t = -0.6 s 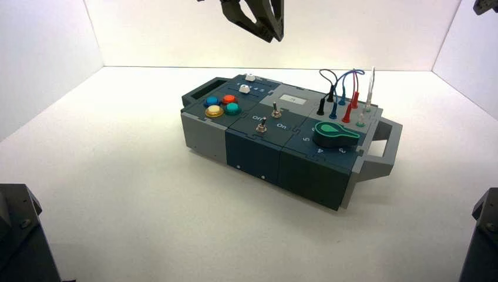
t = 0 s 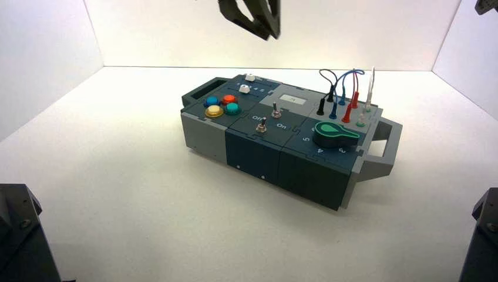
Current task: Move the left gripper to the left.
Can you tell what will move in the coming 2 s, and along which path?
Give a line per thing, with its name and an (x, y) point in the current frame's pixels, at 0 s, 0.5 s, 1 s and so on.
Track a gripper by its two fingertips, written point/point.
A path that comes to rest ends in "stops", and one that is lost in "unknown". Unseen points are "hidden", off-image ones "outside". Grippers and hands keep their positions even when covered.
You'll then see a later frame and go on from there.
robot's left gripper: (257, 34)/(278, 32) outside outside outside outside
robot's right gripper: (476, 1)/outside outside outside outside outside

